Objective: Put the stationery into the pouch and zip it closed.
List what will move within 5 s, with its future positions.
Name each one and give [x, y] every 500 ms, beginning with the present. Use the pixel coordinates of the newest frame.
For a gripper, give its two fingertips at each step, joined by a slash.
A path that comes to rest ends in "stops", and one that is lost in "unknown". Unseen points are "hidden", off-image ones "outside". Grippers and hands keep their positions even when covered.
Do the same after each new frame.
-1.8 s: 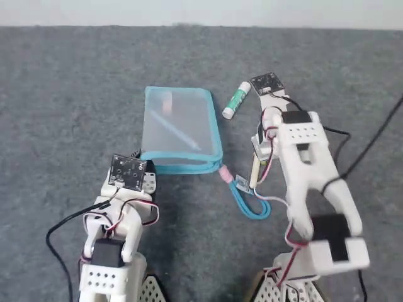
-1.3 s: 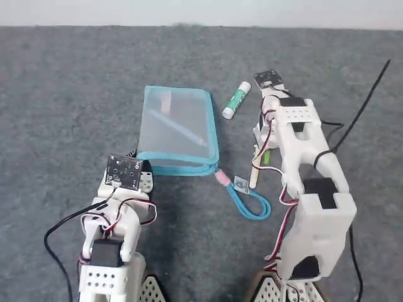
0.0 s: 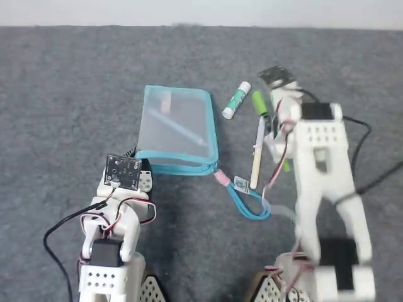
blue-trimmed mesh zip pouch: [178, 131] [178, 131] [178, 131] [178, 131] [169, 128] [166, 126] [164, 127] stops
green and black pen: [272, 131] [233, 174] [207, 191] [199, 170] [187, 147] [184, 140] [179, 129] [175, 119] [172, 113] stops
light blue pen: [178, 128] [178, 128] [178, 128] [178, 128] [167, 123] [162, 122] stops
small pink eraser: [166, 102] [166, 102] [166, 102] [166, 102] [152, 103] [145, 102] stops
left gripper: [137, 147]/[141, 150] [137, 147]/[141, 150] [137, 147]/[141, 150] [137, 147]/[141, 150] [140, 148]/[144, 151] [139, 148]/[144, 151] [133, 146]/[138, 149] [127, 144]/[131, 147] stops
right gripper: [270, 135]/[277, 133] [236, 179]/[241, 174] [211, 196]/[215, 191] [201, 176]/[205, 171] [187, 150]/[192, 146] [182, 144]/[191, 137] [211, 139]/[222, 133] [239, 133]/[254, 129] [255, 139]/[271, 137] [253, 153]/[267, 152] [252, 152]/[263, 153]

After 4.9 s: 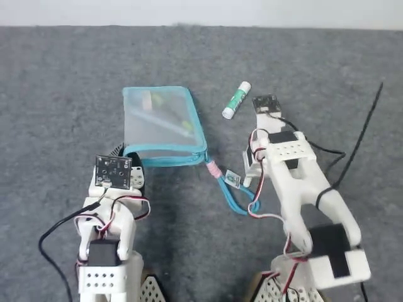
green and black pen: [172, 113] [173, 111] [174, 111] [175, 111] [175, 111] [175, 111] [169, 110] hidden hidden hidden [176, 123]
white and cream pen: [256, 152] [255, 153] [258, 155] [248, 147] [219, 173] [198, 170] [184, 151] [172, 142] [165, 142] [156, 144] [162, 145]
light blue pen: [162, 124] [164, 123] [166, 123] [166, 123] [166, 123] [166, 123] [161, 121] [155, 120] [155, 120] [152, 122] [165, 130]
small pink eraser: [147, 101] [147, 101] [149, 101] [149, 101] [149, 101] [149, 101] [143, 102] [136, 103] [136, 103] [136, 102] [161, 107]
left gripper: [124, 143]/[128, 146] [128, 143]/[133, 146] [132, 143]/[136, 146] [133, 145]/[137, 147] [133, 145]/[137, 148] [133, 145]/[137, 148] [133, 145]/[137, 148] [132, 145]/[136, 148] [132, 145]/[136, 148] [121, 146]/[125, 149] [119, 152]/[124, 154]
right gripper: [252, 152]/[264, 153] [251, 153]/[259, 154] [254, 155]/[261, 155] [251, 162]/[258, 159] [226, 186]/[232, 181] [207, 180]/[211, 175] [187, 157]/[192, 152] [171, 146]/[180, 139] [168, 144]/[179, 135] [193, 150]/[206, 142] [223, 162]/[235, 152]

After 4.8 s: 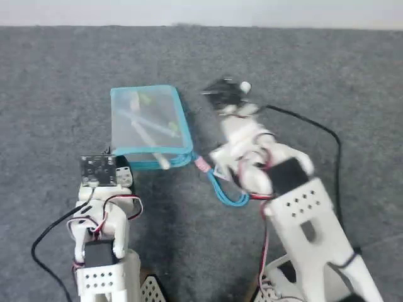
blue-trimmed mesh zip pouch: [150, 128] [176, 139] [160, 135] [167, 135] [177, 132] [172, 132] stops
green and black pen: [159, 113] [188, 130] [172, 124] [179, 123] [187, 119] [183, 120] stops
white and cream pen: [150, 145] [170, 144] [156, 133] [164, 132] [173, 128] [167, 128] stops
light blue pen: [149, 124] [176, 134] [160, 129] [167, 126] [175, 122] [169, 122] stops
small pink eraser: [135, 102] [179, 111] [155, 108] [161, 106] [167, 104] stops
left gripper: [110, 147]/[115, 150] [125, 155]/[130, 157] [112, 153]/[117, 155] [124, 152]/[129, 154] [141, 150]/[145, 153] [130, 148]/[134, 151] stops
right gripper: [216, 157]/[230, 148] [227, 168]/[237, 156] [220, 176]/[227, 165] [226, 164]/[233, 153] [236, 134]/[245, 124] [231, 113]/[247, 110] [231, 104]/[249, 104] [230, 104]/[248, 104] [231, 106]/[245, 106] [232, 105]/[244, 105] [233, 104]/[244, 102]

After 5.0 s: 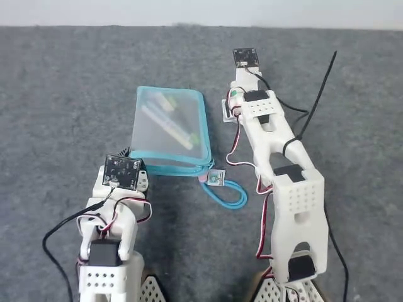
blue-trimmed mesh zip pouch: [171, 131] [171, 131] [171, 131] [178, 131] [188, 133] [176, 128] [173, 127] [178, 127] [181, 127] stops
green and black pen: [183, 120] [183, 120] [183, 120] [188, 118] [198, 118] hidden hidden [192, 114] stops
white and cream pen: [167, 128] [167, 128] [167, 128] [173, 127] [182, 128] [169, 124] [166, 122] [173, 122] [177, 122] stops
green and white glue stick: [237, 101] [234, 119] [230, 137] [213, 170] [197, 175] [187, 148] [162, 125] [160, 121] stops
light blue pen: [169, 121] [169, 121] [169, 121] [175, 121] [185, 122] [172, 117] [169, 116] [175, 117] [178, 118] stops
small pink eraser: [164, 103] [164, 103] [164, 103] [167, 103] [177, 104] [161, 102] [156, 102] [162, 102] [166, 101] stops
left gripper: [130, 147]/[135, 150] [130, 147]/[135, 150] [130, 147]/[135, 150] [142, 147]/[146, 150] [154, 148]/[157, 151] stops
right gripper: [233, 104]/[244, 102] [231, 124]/[241, 119] [230, 144]/[238, 135] [217, 180]/[224, 170] [201, 186]/[208, 176] [186, 155]/[195, 145] [182, 149]/[196, 137] [203, 167]/[216, 154] [211, 172]/[224, 161] [212, 166]/[223, 159] [213, 166]/[219, 161]

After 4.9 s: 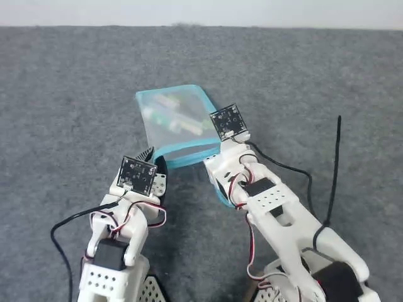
blue-trimmed mesh zip pouch: [181, 126] [185, 128] [194, 135] [197, 138] [196, 139] [196, 139] [196, 137] [195, 137] [193, 131] [195, 115] [198, 106]
green and black pen: [192, 113] [196, 115] [207, 123] [213, 131] [212, 132] [212, 132] [212, 131] [211, 130] [207, 125] hidden hidden
white and cream pen: [177, 121] [181, 122] [191, 129] [198, 134] [197, 134] [197, 134] [196, 134] [196, 133] [193, 125] [198, 110] [201, 101]
green and white glue stick: [162, 120] [165, 121] [177, 125] [184, 126] [184, 126] [184, 126] [183, 126] [182, 126] [178, 122] [183, 107] [188, 98]
light blue pen: [178, 117] [182, 118] [195, 125] [201, 130] [200, 130] [200, 130] [200, 129] [199, 128] [195, 124] hidden hidden
small pink eraser: [166, 101] [170, 102] [189, 105] [201, 110] [200, 110] [200, 110] [200, 109] [198, 109] [190, 107] hidden hidden
left gripper: [154, 147]/[157, 150] [154, 147]/[158, 150] [154, 147]/[157, 150] [154, 147]/[157, 150] [150, 147]/[154, 150] [150, 147]/[154, 151] [150, 147]/[154, 151] [150, 148]/[154, 152] [150, 150]/[156, 153] [145, 147]/[160, 150] [153, 150]/[175, 156]
right gripper: [214, 164]/[220, 159] [208, 175]/[214, 170] [194, 188]/[199, 183] [183, 194]/[188, 190] [187, 200]/[202, 174] [204, 198]/[226, 164] [198, 203]/[225, 170] [196, 196]/[221, 163] [201, 171]/[219, 145] [210, 150]/[220, 137] [216, 139]/[222, 134]

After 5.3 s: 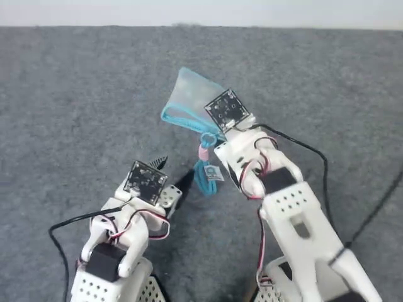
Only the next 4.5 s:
blue-trimmed mesh zip pouch: [200, 106] [190, 127] [189, 129] [197, 126] [207, 122] [216, 120] [217, 120] [222, 120] [230, 122] [230, 125]
green and black pen: hidden hidden hidden hidden [225, 118] [233, 116] [234, 116] [237, 115] [243, 113] [244, 113]
white and cream pen: [203, 101] [193, 122] [193, 123] [201, 120] [211, 117] [219, 116] [219, 116] [223, 116] [229, 117] [230, 118]
green and white glue stick: [190, 98] [181, 120] [181, 120] [187, 117] [196, 112] [203, 111] [204, 111] [208, 111] [215, 113] [215, 115]
light blue pen: hidden hidden hidden hidden [213, 114] [221, 113] [222, 113] [225, 113] [232, 113] [232, 115]
small pink eraser: hidden hidden hidden hidden [207, 103] [215, 100] [216, 100] [218, 99] [222, 98] [222, 99]
left gripper: [168, 157]/[194, 168] [177, 156]/[205, 172] [177, 155]/[188, 163] [160, 149]/[168, 154] [140, 142]/[147, 146] [143, 142]/[149, 146] [141, 142]/[147, 145] [139, 143]/[153, 147] [139, 145]/[164, 150] [141, 145]/[166, 151]
right gripper: [217, 142]/[222, 136] [207, 162]/[212, 156] [205, 164]/[211, 159] [215, 160]/[220, 154] [225, 155]/[231, 150] [237, 154]/[242, 148] [238, 154]/[244, 149] [241, 155]/[248, 149] [247, 158]/[259, 148] [248, 161]/[266, 148]

